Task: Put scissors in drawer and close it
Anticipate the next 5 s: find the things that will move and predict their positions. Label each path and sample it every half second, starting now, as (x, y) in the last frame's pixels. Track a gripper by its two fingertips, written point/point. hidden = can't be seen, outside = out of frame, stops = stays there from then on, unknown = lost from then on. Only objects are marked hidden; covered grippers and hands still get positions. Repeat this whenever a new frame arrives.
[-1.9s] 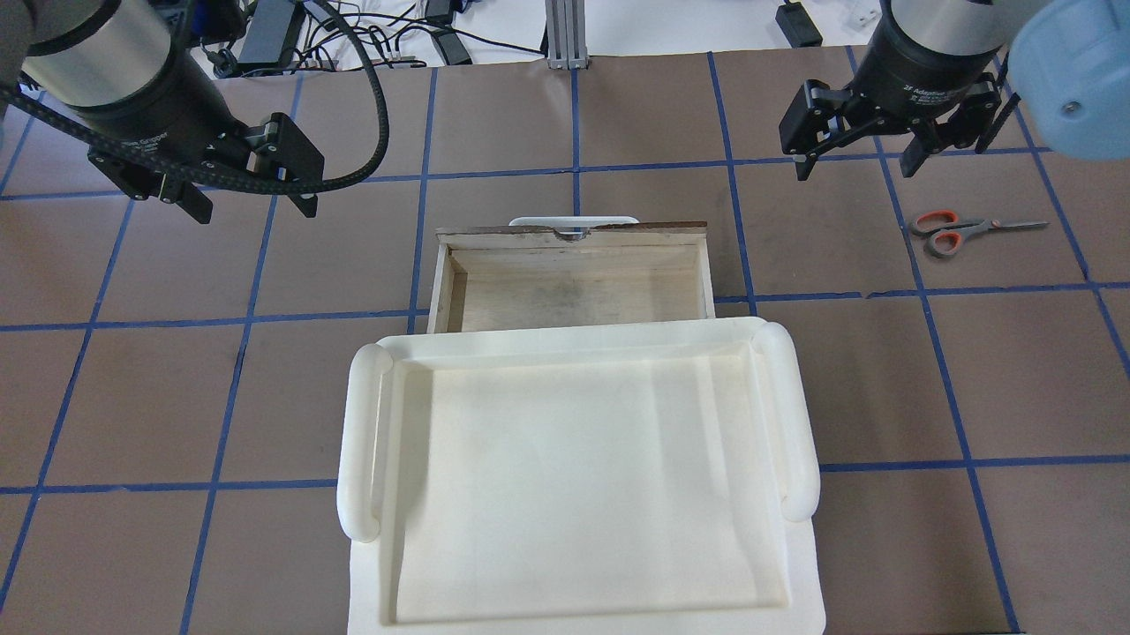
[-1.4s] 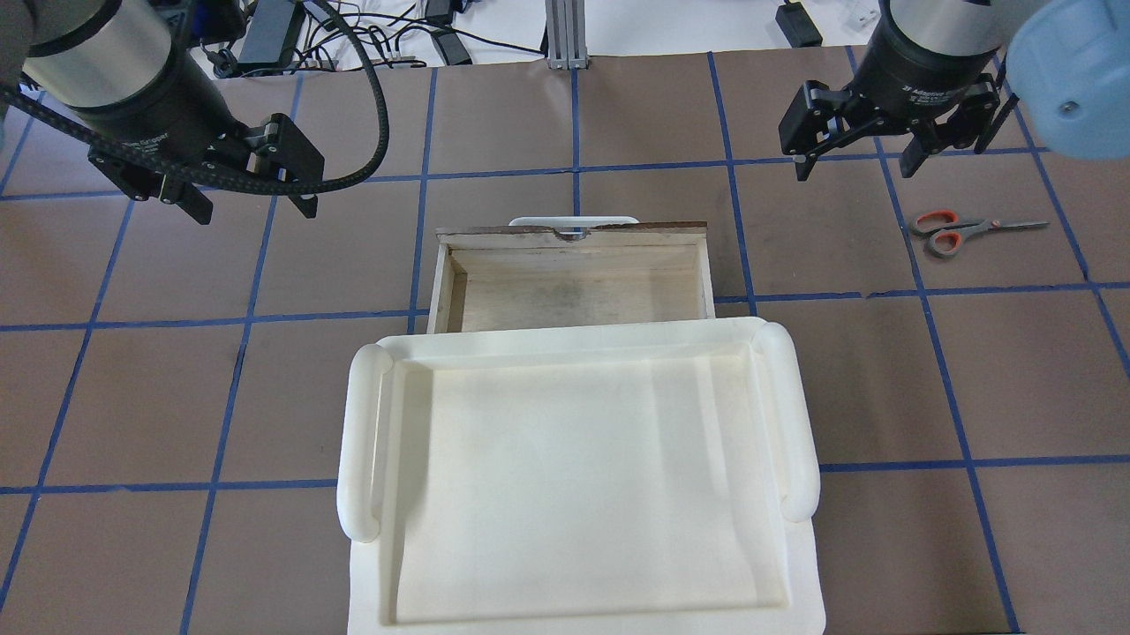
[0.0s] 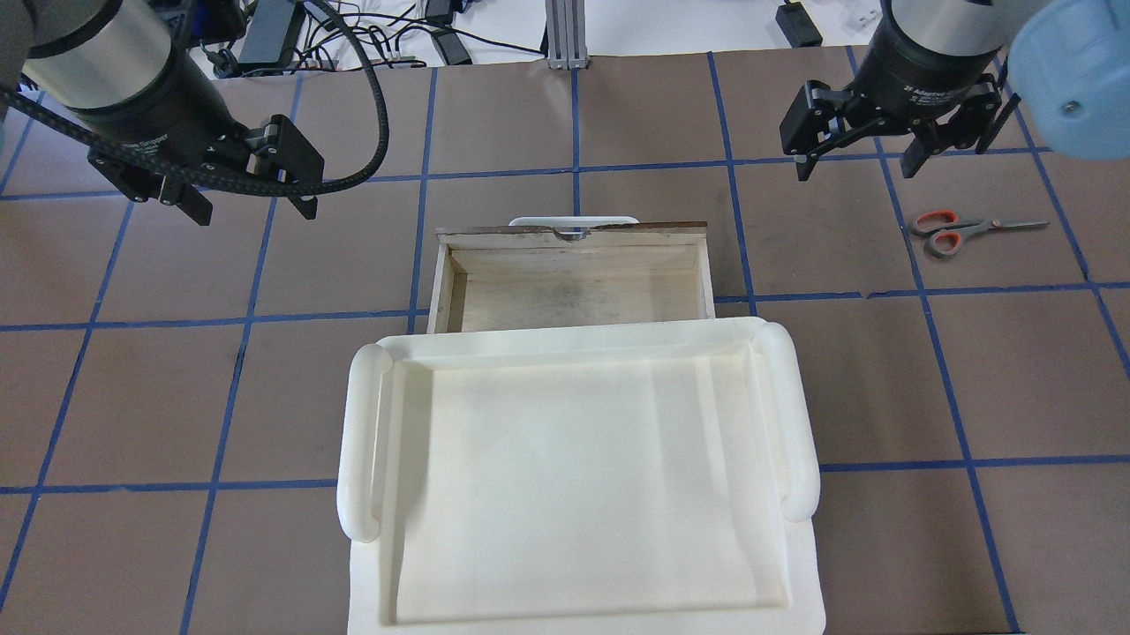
right gripper: (802, 178)/(908, 175) (803, 178)/(908, 175) (822, 176)/(924, 170) (842, 173)/(943, 166) (919, 189)/(973, 166) (980, 206)/(1003, 171) (1006, 221)/(1024, 185) (1015, 231)/(1026, 197) (1020, 237)/(1026, 203) (1013, 244)/(1015, 206) (1001, 249)/(996, 208)

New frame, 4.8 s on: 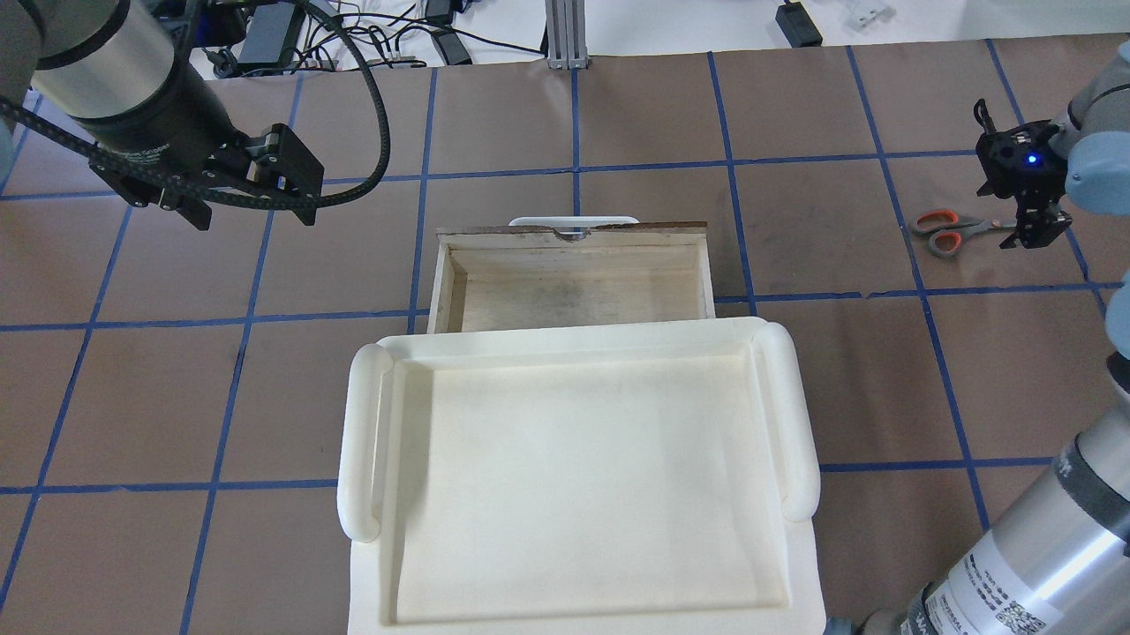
orange and grey scissors: (975, 231) (975, 231) (975, 231) (980, 224) (963, 205) (914, 179) (837, 167) (711, 200) (635, 238) (602, 267) (569, 296)
left gripper: (205, 228)/(311, 224) (202, 229)/(308, 224) (193, 223)/(298, 218) (180, 219)/(288, 214) (177, 218)/(286, 215) (188, 222)/(296, 217) (198, 227)/(305, 221) stops
right gripper: (1008, 247)/(1006, 208) (994, 252)/(984, 208) (989, 243)/(983, 215) (995, 229)/(990, 212) (980, 211)/(976, 196) (936, 188)/(933, 172) (858, 179)/(857, 163) (719, 217)/(722, 198) (638, 259)/(641, 237) (606, 284)/(608, 262) (574, 310)/(574, 287)

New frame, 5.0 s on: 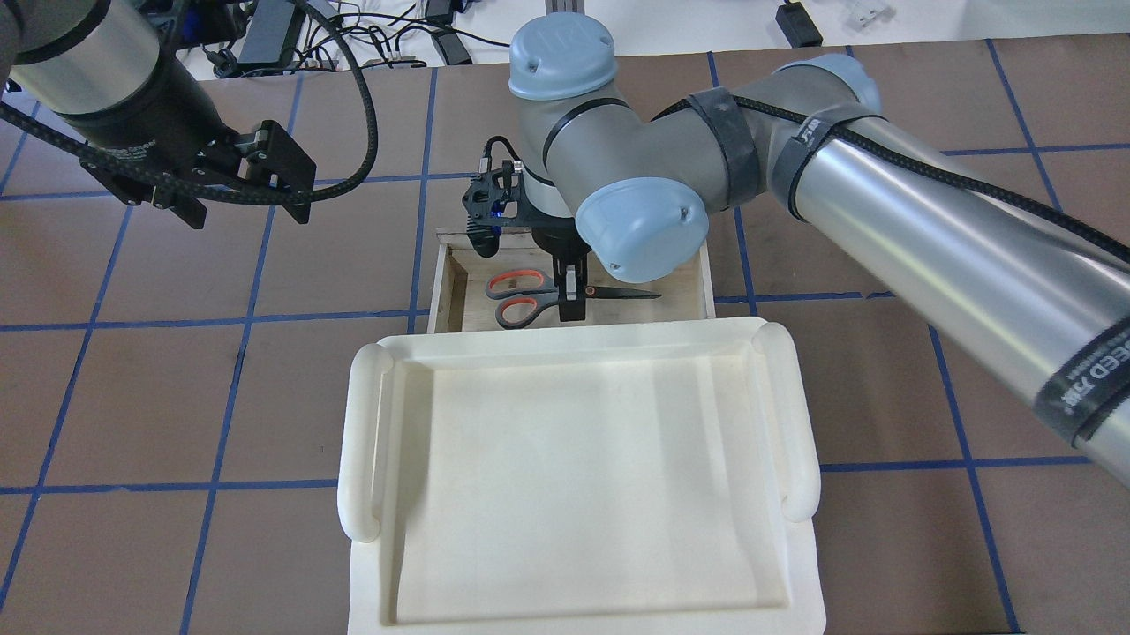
left gripper: (198, 228)/(304, 222) (198, 228)/(304, 222) (197, 224)/(303, 218) (209, 184)/(313, 177) (258, 153)/(354, 148) (335, 163)/(420, 163) (396, 180)/(479, 182) (428, 190)/(508, 188) (450, 186)/(525, 179) (459, 197)/(532, 185) (469, 207)/(538, 192)
right gripper: (572, 312)/(572, 289) (572, 308)/(573, 280) (585, 274)/(598, 243) (674, 204)/(730, 177) (759, 175)/(845, 153) (785, 175)/(879, 159) (796, 177)/(897, 166) (799, 187)/(901, 175) (802, 189)/(903, 176) stops

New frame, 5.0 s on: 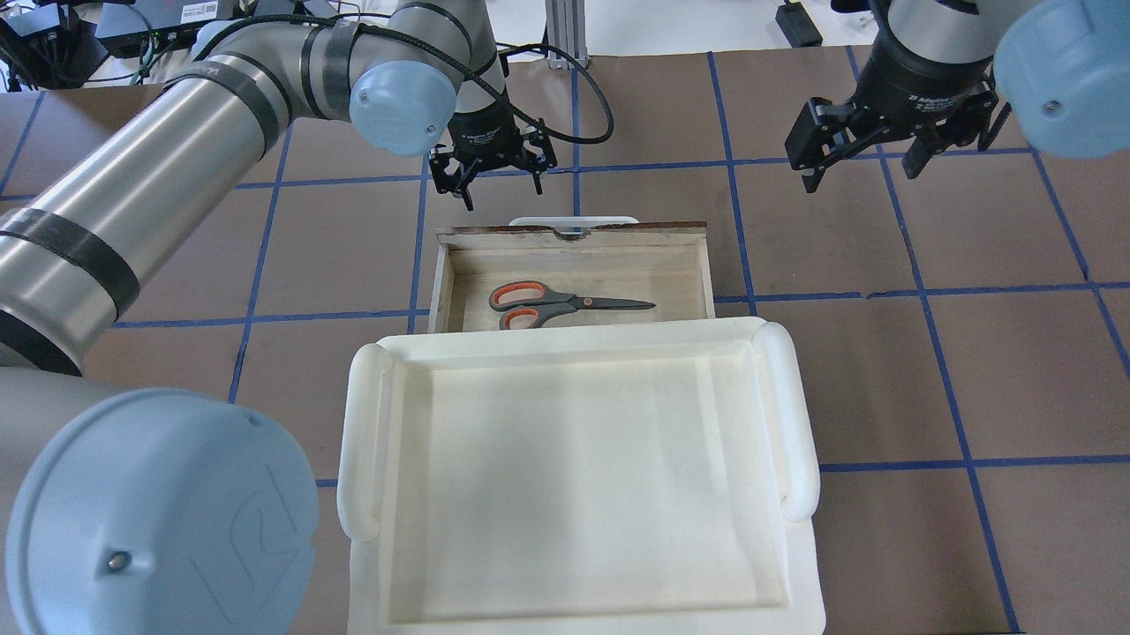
wooden drawer with white handle: (572, 293) (572, 293) (572, 293) (572, 295) (571, 303) (569, 312) (567, 327) (564, 348) (563, 369) (565, 385) (568, 403)
left gripper: (470, 208)/(539, 192) (476, 223)/(546, 209) (472, 228)/(551, 216) (470, 233)/(554, 223) (470, 242)/(551, 230) (470, 250)/(547, 236) (467, 266)/(542, 248) (461, 288)/(536, 268) (453, 311)/(531, 291) (450, 328)/(528, 307) (442, 341)/(525, 323)

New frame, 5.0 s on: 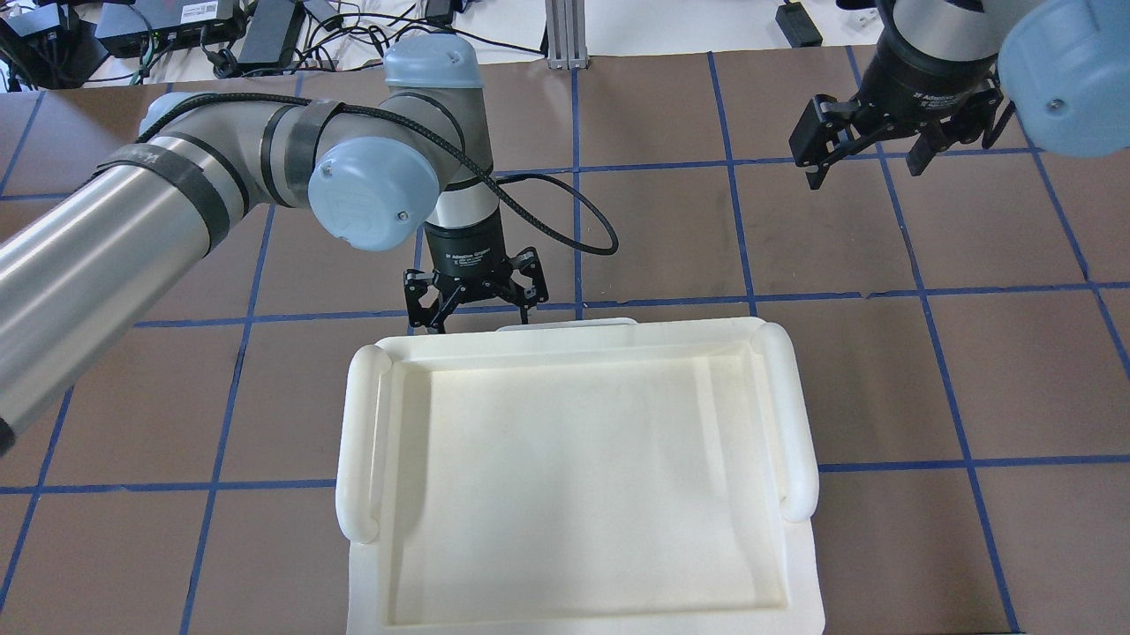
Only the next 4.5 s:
left gripper: (441, 342)/(524, 325) (442, 349)/(527, 336) (445, 353)/(531, 341) (443, 354)/(530, 342) (417, 298)/(500, 285) (356, 258)/(446, 248) (291, 221)/(389, 213) (238, 193)/(343, 188) stops
right gripper: (814, 187)/(915, 173) (814, 187)/(915, 173) (814, 187)/(915, 173) (814, 187)/(915, 173) (814, 185)/(915, 173) (801, 194)/(899, 182) (788, 204)/(882, 193) (775, 211)/(867, 200) (772, 202)/(862, 191) (784, 197)/(876, 183)

